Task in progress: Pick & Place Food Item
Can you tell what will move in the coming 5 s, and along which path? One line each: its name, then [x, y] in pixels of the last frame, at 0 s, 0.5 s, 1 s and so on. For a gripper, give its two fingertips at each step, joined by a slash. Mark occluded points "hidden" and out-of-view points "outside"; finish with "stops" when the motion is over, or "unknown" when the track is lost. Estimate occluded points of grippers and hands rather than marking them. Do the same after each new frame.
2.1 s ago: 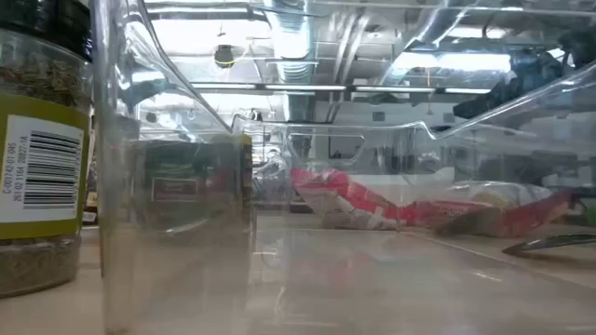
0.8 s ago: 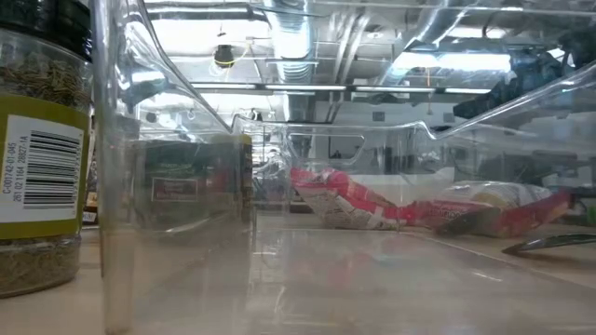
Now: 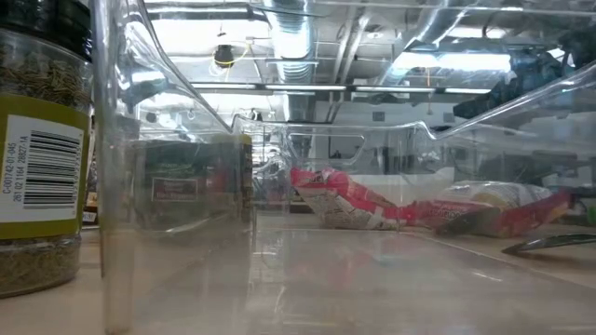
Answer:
robot's left gripper: [169, 84]/[168, 80] [169, 84]/[168, 80] [169, 84]/[168, 80] [169, 84]/[168, 80] [169, 84]/[168, 80] [154, 25]/[151, 15] outside outside outside stops
robot's right gripper: [457, 109]/[458, 110] [457, 109]/[458, 110] [457, 109]/[458, 110] [457, 109]/[458, 111] [457, 103]/[457, 105] [465, 50]/[464, 55] [464, 52]/[463, 56] [471, 51]/[471, 52] [470, 67]/[470, 67] [477, 83]/[477, 83] [506, 114]/[506, 114]

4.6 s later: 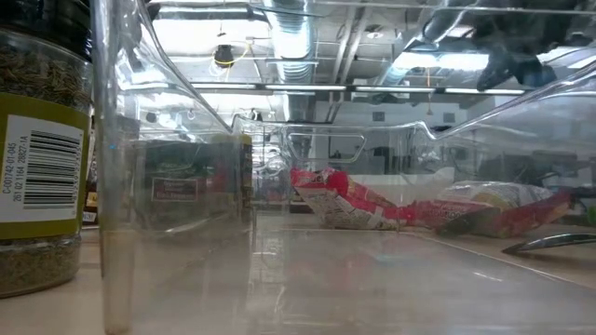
red roast beef ramen packet: [491, 208] [491, 208] [491, 208] [491, 208] [491, 208] [491, 208] [490, 208] [489, 208] [489, 207] [489, 200] [475, 161]
robot's right gripper: [484, 91]/[484, 92] [507, 120]/[507, 120] [514, 153]/[514, 153] [503, 164]/[505, 166] [488, 166]/[502, 180] [483, 179]/[493, 193] [486, 193]/[493, 204] [483, 193]/[486, 199] [485, 196]/[485, 196] [493, 164]/[493, 164] [490, 116]/[490, 116]

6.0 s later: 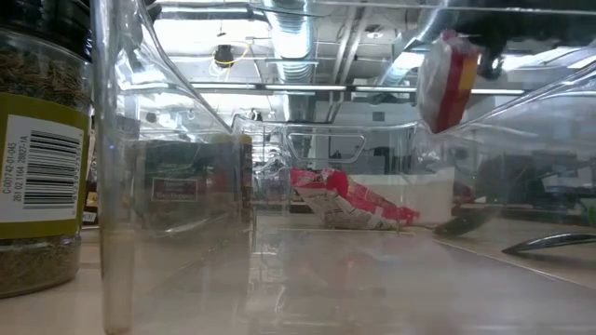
red roast beef ramen packet: [447, 82] [427, 39] [399, 9] [375, 34] [344, 79] [348, 113] [368, 127] [389, 136] [394, 134] [407, 130] [405, 141]
robot's right gripper: [455, 9]/[455, 9] outside outside outside outside [355, 20]/[355, 20] [391, 24]/[391, 24] [397, 47]/[397, 47] [394, 50]/[394, 50] [409, 37]/[409, 37] [428, 53]/[428, 53]

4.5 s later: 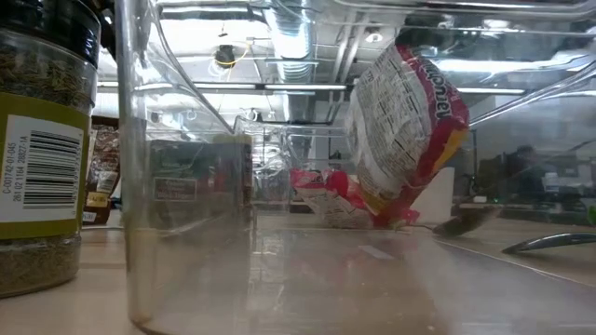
red roast beef ramen packet: [407, 130] [405, 141] [411, 141] [422, 145] [429, 148] stops
robot's right gripper: [409, 37]/[409, 37] [428, 53]/[428, 53] [445, 34]/[446, 44] [447, 30]/[449, 50] [424, 34]/[428, 52] [446, 42]/[450, 54] [542, 85]/[546, 88] outside outside outside/[592, 164] outside

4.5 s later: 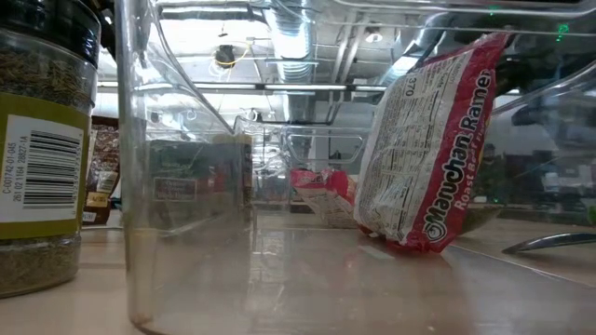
pink lime ramen packet: [592, 213] [592, 213] [592, 213] [592, 213] [592, 213] [592, 213] [592, 213] [593, 206] [594, 177] [593, 130] [591, 76]
robot's right gripper: outside/[592, 164] outside outside outside/[593, 163] outside/[593, 198] outside outside outside outside outside outside

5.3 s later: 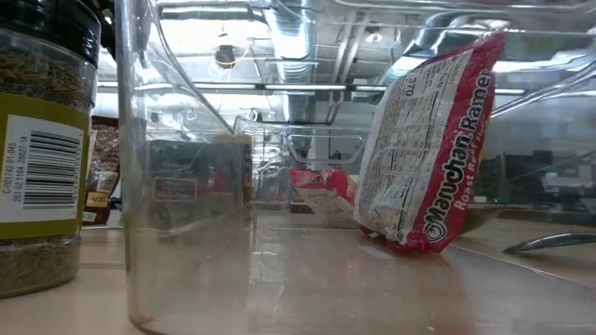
red roast beef ramen packet: [429, 148] [429, 148] [429, 148] [429, 148] [429, 148] [430, 148] [434, 149] [444, 152] [445, 155] [441, 158] [438, 160]
pink lime ramen packet: [592, 37] hidden hidden hidden [545, 23] [512, 51] [516, 56] [535, 83] [554, 119] [551, 133] [549, 144]
clear plastic bin: [365, 181] [365, 181] [365, 181] [365, 181] [365, 181] [364, 181] [362, 181] [362, 181] [390, 181] [396, 181] [400, 181]
robot's right gripper: outside outside outside outside outside outside outside outside outside [535, 42]/[535, 42] [523, 41]/[518, 61]

